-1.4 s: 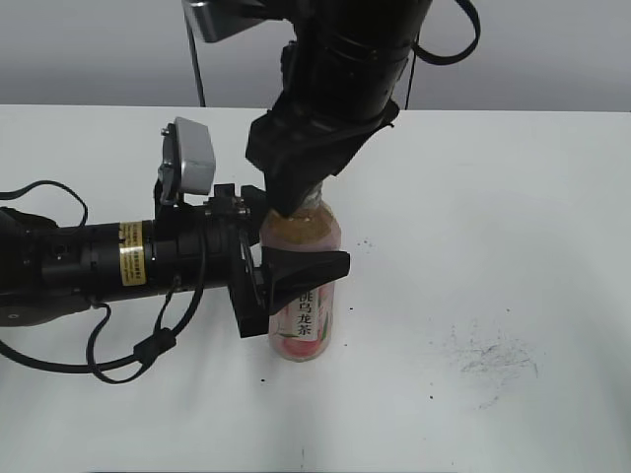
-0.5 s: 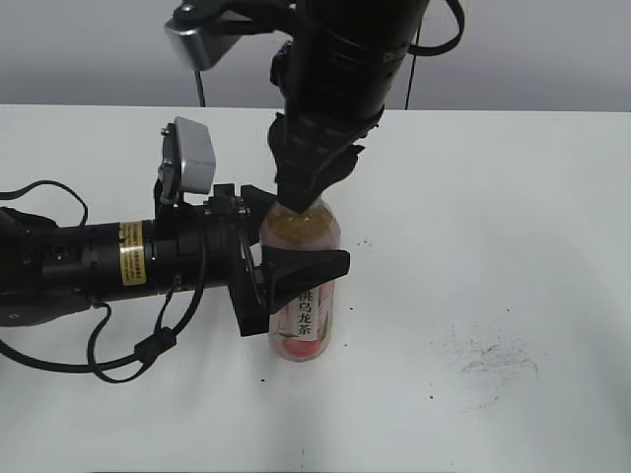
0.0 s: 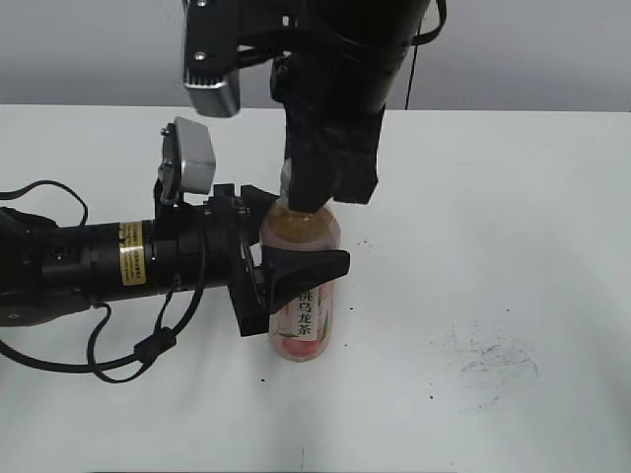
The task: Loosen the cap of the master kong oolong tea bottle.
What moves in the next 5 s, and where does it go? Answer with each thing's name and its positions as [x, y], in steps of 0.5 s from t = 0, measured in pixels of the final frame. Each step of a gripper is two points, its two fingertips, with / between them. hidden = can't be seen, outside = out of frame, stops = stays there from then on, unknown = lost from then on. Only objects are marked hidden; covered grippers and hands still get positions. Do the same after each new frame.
white bottle cap: [301, 177] [300, 175] [300, 172] [300, 169] hidden hidden hidden hidden hidden [475, 341] [475, 341]
robot's left gripper: [330, 224]/[345, 258] [330, 224]/[345, 258] [330, 224]/[345, 258] [330, 223]/[345, 257] [330, 224]/[345, 258] [330, 224]/[345, 258] [330, 224]/[345, 258] [330, 224]/[345, 258] [330, 224]/[345, 258] [329, 222]/[346, 262] [322, 211]/[342, 253]
robot's right gripper: [310, 200]/[303, 173] [314, 198]/[299, 171] [315, 192]/[296, 167] [317, 188]/[294, 164] [352, 148]/[342, 121] [474, 222]/[480, 201] [494, 330]/[510, 312] [470, 359]/[485, 341] [458, 353]/[495, 321] [460, 323]/[500, 293] [458, 318]/[498, 288]

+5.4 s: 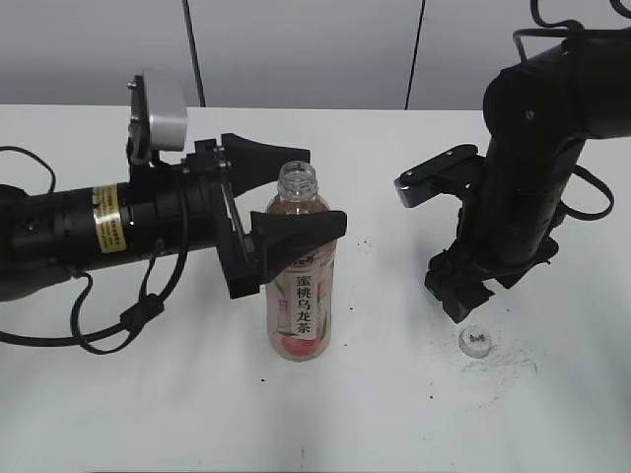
robot's left gripper: [318, 170]/[340, 214] [303, 83]/[331, 133] [219, 54]/[261, 102] [41, 59]/[106, 77] outside outside stops
robot's right gripper: [457, 318]/[498, 288] [456, 314]/[497, 285] [465, 322]/[506, 291] [473, 288]/[517, 259] [586, 296]/outside outside outside stops

